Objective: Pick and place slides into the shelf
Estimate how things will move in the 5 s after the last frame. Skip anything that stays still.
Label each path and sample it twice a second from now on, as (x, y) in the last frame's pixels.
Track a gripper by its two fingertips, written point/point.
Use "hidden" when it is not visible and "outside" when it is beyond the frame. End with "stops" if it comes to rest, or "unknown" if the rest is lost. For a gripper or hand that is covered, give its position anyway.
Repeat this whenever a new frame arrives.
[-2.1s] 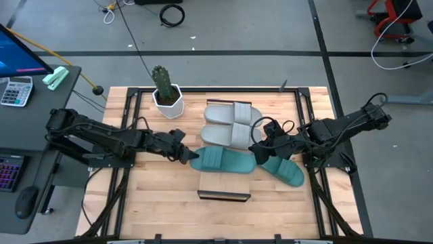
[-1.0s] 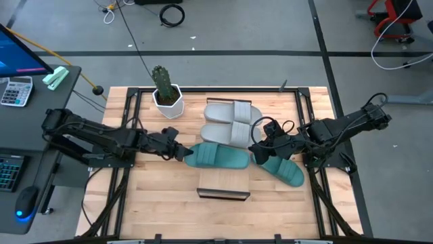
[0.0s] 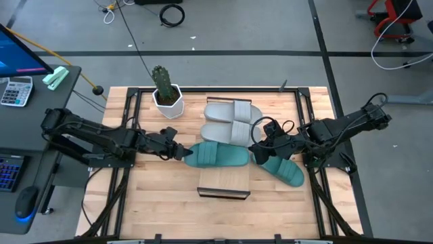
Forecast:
robot's left gripper: (191, 151)/(193, 152) (191, 151)/(193, 152) (186, 151)/(192, 153) (184, 149)/(191, 151) (174, 142)/(181, 144) (165, 132)/(171, 132) stops
robot's right gripper: (249, 149)/(252, 147) (249, 149)/(252, 147) (249, 149)/(252, 147) (248, 149)/(252, 147) (248, 149)/(252, 147) (261, 146)/(265, 143) (278, 155)/(282, 154) (284, 166)/(289, 166) (285, 165)/(289, 164) (290, 164)/(295, 163) (293, 174)/(299, 173)

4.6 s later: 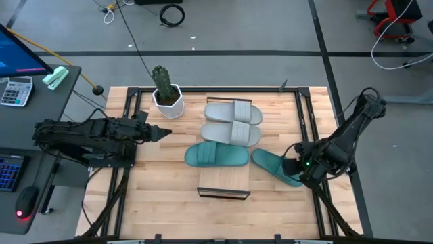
robot's right gripper: (289, 167)/(294, 166) (295, 175)/(300, 174) (291, 173)/(295, 172) (279, 165)/(284, 165) (281, 158)/(289, 158) (279, 161)/(288, 162) (283, 161)/(285, 161) (280, 161)/(282, 161) (278, 160)/(284, 160) (280, 162)/(287, 161) (286, 164)/(290, 162)

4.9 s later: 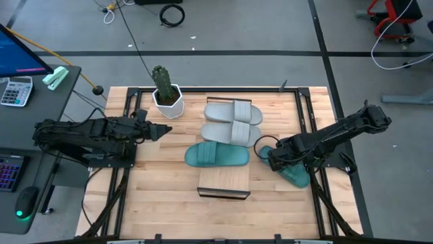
teal slide sandal: (285, 167) (285, 167) (285, 167) (285, 167) (283, 166) (279, 161) (281, 160) (292, 148) (291, 126) (284, 107) (275, 96)
robot's right gripper: (285, 164)/(291, 162) (286, 163)/(287, 162) (301, 167)/(305, 165) (300, 175)/(310, 174) (288, 179)/(299, 178) (280, 172)/(290, 172) (282, 170)/(284, 170) (290, 161)/(291, 161) (293, 145)/(294, 145) (282, 110)/(283, 111) (273, 101)/(273, 101)

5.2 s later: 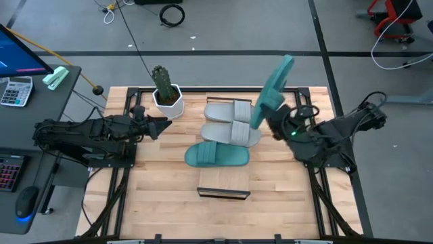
teal slide sandal: (271, 92) (229, 89) (219, 93) (204, 86) (197, 81) (198, 81) (196, 81) (196, 80) (196, 79) (204, 89) (207, 96)
robot's left gripper: (168, 118)/(172, 121) (172, 123)/(175, 128) (180, 133)/(181, 146) (177, 122)/(184, 133) (174, 112)/(181, 123) (174, 105)/(181, 115) (176, 103)/(182, 112) (177, 104)/(180, 110) (177, 105)/(180, 108) stops
robot's right gripper: (262, 104)/(262, 105) (220, 104)/(221, 104) (209, 104)/(209, 105) (192, 97)/(192, 97) (186, 93)/(186, 93) (186, 94)/(186, 94) (184, 96)/(184, 97) (183, 97)/(183, 97) (182, 98)/(182, 98) (180, 99)/(181, 101) (176, 107)/(179, 109)

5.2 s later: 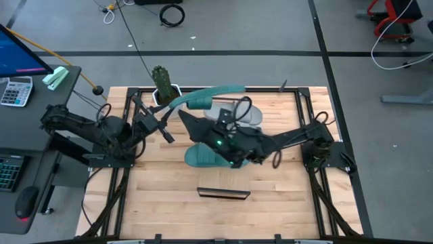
teal slide sandal: (206, 97) (202, 108) (201, 123) (209, 146) (214, 162) (213, 173) (215, 178) (217, 176) (216, 178) (215, 174) (215, 172)
robot's left gripper: (174, 101)/(176, 104) (165, 103)/(166, 105) (167, 129)/(168, 131) (176, 143)/(176, 144) (187, 164)/(187, 164) (184, 174)/(184, 174) (187, 180)/(187, 179) (191, 171)/(191, 170) (188, 181)/(189, 180) (187, 172)/(188, 171) (185, 171)/(186, 171)
robot's right gripper: (180, 110)/(183, 111) (227, 108)/(233, 107) (254, 112)/(262, 108) (258, 141)/(264, 134) (273, 160)/(277, 150) (270, 167)/(274, 157) (268, 172)/(273, 162) (263, 178)/(267, 168) (262, 180)/(267, 170) (261, 182)/(265, 172) (259, 184)/(263, 174)

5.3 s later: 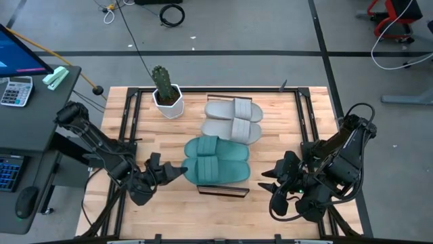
robot's left gripper: (187, 168)/(188, 168) (182, 164)/(183, 163) (181, 169)/(182, 169) (182, 163)/(183, 163) (184, 169)/(186, 169) (181, 167)/(185, 169) (179, 166)/(184, 168) (173, 149)/(176, 151) (171, 142)/(174, 144) (164, 130)/(167, 133) (165, 130)/(166, 135)
robot's right gripper: (259, 184)/(263, 174) (259, 184)/(263, 174) (259, 183)/(263, 174) (259, 183)/(263, 174) (259, 184)/(262, 174) (258, 184)/(262, 175) (259, 184)/(262, 175) (268, 167)/(273, 159) (267, 158)/(273, 152) (274, 149)/(280, 144) (279, 142)/(285, 138)

